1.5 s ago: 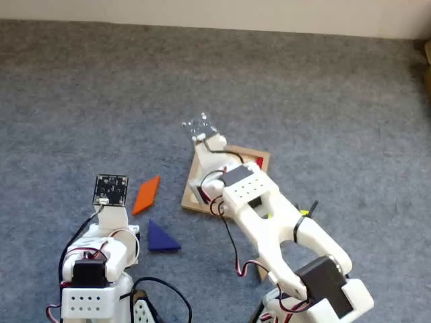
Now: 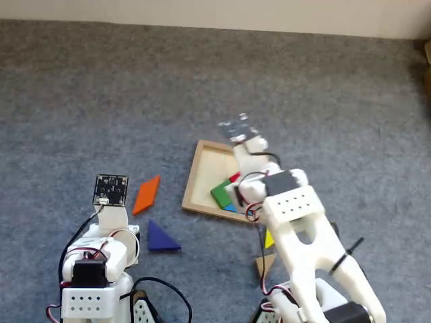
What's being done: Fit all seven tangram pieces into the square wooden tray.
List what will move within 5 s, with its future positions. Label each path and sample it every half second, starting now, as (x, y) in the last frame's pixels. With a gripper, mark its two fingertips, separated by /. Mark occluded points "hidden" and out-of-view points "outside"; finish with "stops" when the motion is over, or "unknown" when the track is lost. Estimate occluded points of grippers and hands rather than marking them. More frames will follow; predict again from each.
large yellow triangle: (302, 239) (302, 239) (302, 239) (302, 239) (302, 239) (302, 239) (303, 239) (304, 240) (304, 247) (305, 257) (305, 257)
right gripper: (255, 201)/(261, 198) (268, 220)/(275, 218) (289, 224)/(296, 222) (306, 226)/(313, 225) (315, 228)/(323, 226) (306, 239)/(313, 236) (304, 243)/(311, 240) (304, 243)/(310, 239) (303, 240)/(310, 237) (308, 240)/(314, 236) (318, 246)/(325, 243)

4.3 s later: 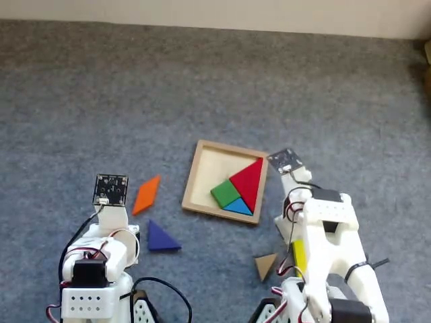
large yellow triangle: (305, 257) (305, 257) (305, 257) (305, 257) (307, 256) (312, 251) (315, 245) (315, 245) (315, 244) (314, 239) (300, 228)
right gripper: (304, 237)/(310, 233) (314, 244)/(321, 240) (323, 250)/(331, 247) (327, 259)/(334, 256) (316, 263)/(322, 259) (305, 245)/(312, 243) (314, 230)/(322, 229) (332, 239)/(339, 238) (338, 256)/(345, 254) (327, 259)/(334, 256) (311, 245)/(318, 243)

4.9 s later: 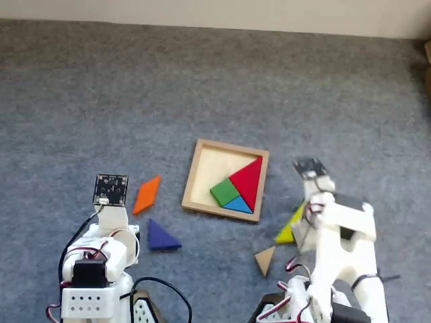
large yellow triangle: (300, 228) (299, 225) (299, 222) (300, 217) (301, 215) (302, 220) (304, 227) (302, 230) (304, 230) (317, 223) (329, 216)
right gripper: (312, 247)/(319, 245) (308, 237)/(315, 235) (304, 232)/(311, 230) (301, 221)/(309, 219) (300, 206)/(308, 204) (315, 211)/(322, 210) (338, 223)/(345, 223) (338, 229)/(345, 228) (300, 233)/(307, 229) (315, 221)/(322, 218) (330, 208)/(337, 206)

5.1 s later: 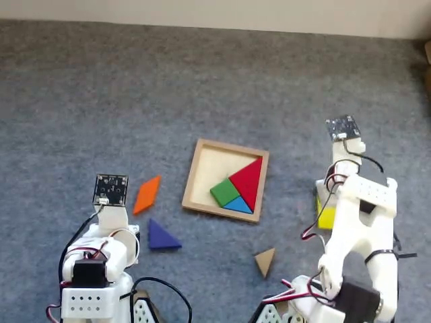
large yellow triangle: (331, 215) hidden (331, 213) (331, 213) hidden hidden hidden hidden hidden (324, 244) (324, 244)
right gripper: (333, 205)/(340, 204) (331, 222)/(337, 218) (342, 228)/(348, 223) (343, 233)/(348, 228) (338, 236)/(343, 230) (334, 236)/(339, 230) (332, 237)/(337, 231) (330, 237)/(335, 232) (326, 235)/(331, 231) (327, 223)/(333, 219) (346, 232)/(351, 226)

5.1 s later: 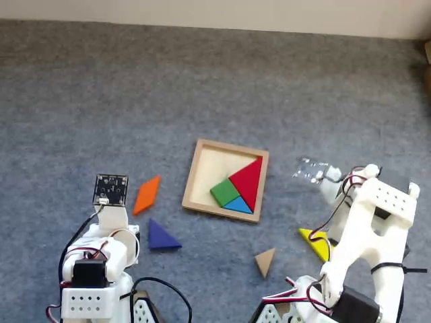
large yellow triangle: (324, 244) (324, 244) hidden hidden hidden (329, 259) (330, 250) (306, 205) hidden hidden hidden
right gripper: (349, 234)/(354, 227) (349, 253)/(352, 228) (338, 260)/(342, 234) (331, 265)/(335, 240) (337, 263)/(340, 245) (343, 261)/(346, 249) (345, 251)/(348, 242) (320, 211)/(326, 203) (275, 178)/(280, 170) (253, 172)/(258, 163) (243, 171)/(248, 162)

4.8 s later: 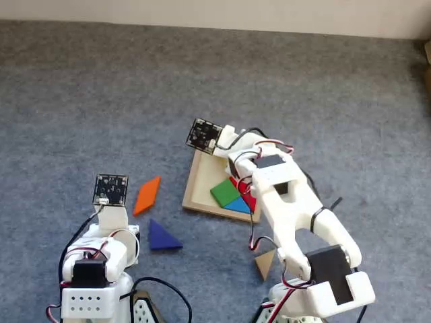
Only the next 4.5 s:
large yellow triangle: hidden hidden (229, 165) (228, 162) (229, 157) (230, 153) stops
right gripper: (244, 171)/(249, 162) (240, 172)/(245, 163) (237, 176)/(242, 164) (237, 179)/(244, 167) (238, 179)/(244, 173) (244, 165)/(250, 160) (250, 174)/(256, 170) (262, 204)/(269, 203) (266, 236)/(274, 236) (260, 249)/(270, 249)

